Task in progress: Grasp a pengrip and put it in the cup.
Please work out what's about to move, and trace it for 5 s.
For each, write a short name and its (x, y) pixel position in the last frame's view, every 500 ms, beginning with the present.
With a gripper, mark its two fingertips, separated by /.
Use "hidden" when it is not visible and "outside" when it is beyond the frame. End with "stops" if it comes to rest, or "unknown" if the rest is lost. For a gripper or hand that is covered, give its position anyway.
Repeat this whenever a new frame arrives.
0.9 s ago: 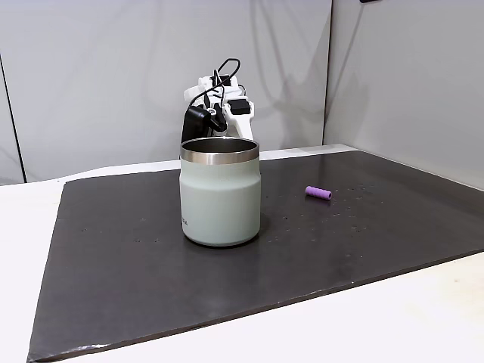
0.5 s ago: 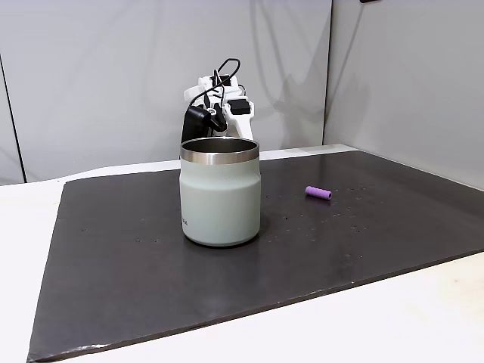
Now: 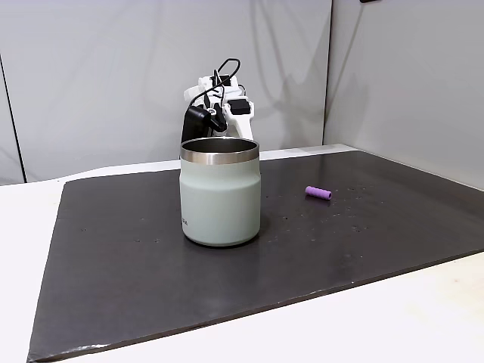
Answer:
purple pen grip: (318, 193) (318, 193) (318, 193) (318, 193) (318, 193) (318, 193) (319, 193) (319, 193) (314, 189) (290, 141) (250, 90)
white robot gripper: (244, 171)/(248, 168) (253, 141)/(256, 138) (271, 116)/(275, 113) (289, 107)/(293, 102) (302, 131)/(309, 126) (307, 162)/(317, 159) (309, 180)/(320, 175) (312, 195)/(321, 189) (308, 194)/(315, 187) (283, 147)/(293, 139) (244, 96)/(256, 87)

